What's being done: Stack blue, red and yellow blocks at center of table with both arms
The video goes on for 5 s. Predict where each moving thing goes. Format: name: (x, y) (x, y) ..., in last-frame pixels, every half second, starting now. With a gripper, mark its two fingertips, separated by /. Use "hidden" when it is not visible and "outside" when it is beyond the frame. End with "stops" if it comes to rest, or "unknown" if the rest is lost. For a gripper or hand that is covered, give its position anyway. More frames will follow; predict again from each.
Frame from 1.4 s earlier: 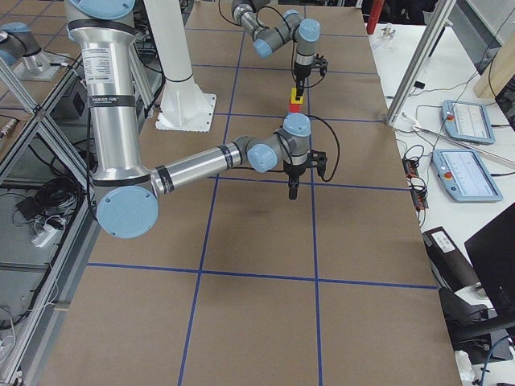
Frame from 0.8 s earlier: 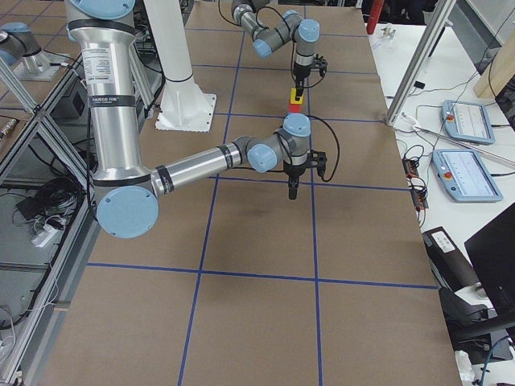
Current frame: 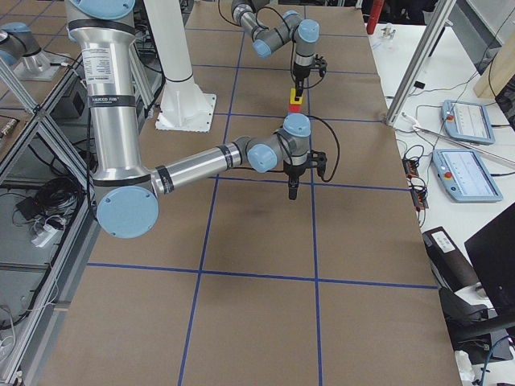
robot's left gripper: (296, 93)/(296, 100) (296, 93)/(296, 100) (296, 93)/(296, 100) (296, 88)/(296, 100) (297, 78)/(297, 90) (296, 44)/(292, 54) (302, 14)/(297, 22) (303, 1)/(299, 7) outside/(296, 4) outside/(295, 3) outside/(291, 3)
robot's right gripper: (293, 179)/(292, 198) (293, 179)/(292, 198) (293, 179)/(292, 198) (293, 179)/(292, 198) (294, 179)/(293, 198) (298, 179)/(296, 199) (299, 193)/(298, 216) (299, 204)/(299, 228) (303, 215)/(304, 240) (309, 219)/(311, 244) (307, 220)/(308, 245)

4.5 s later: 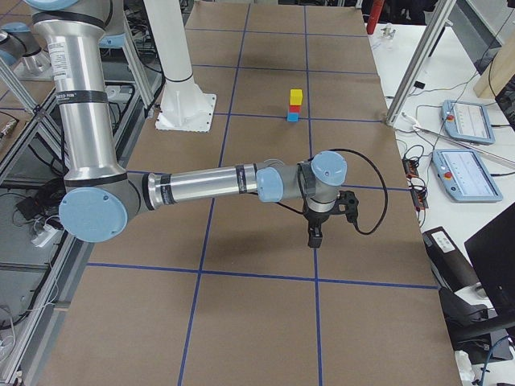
robot's left gripper: outside/(295, 3) outside/(291, 3) outside/(286, 3) outside/(285, 3) outside/(284, 1) stops
robot's right gripper: (309, 219)/(311, 244) (306, 220)/(308, 245) (305, 220)/(307, 245) (305, 220)/(307, 245) (305, 219)/(307, 244) (305, 219)/(307, 244) (304, 221)/(306, 246) (300, 227)/(304, 253) stops

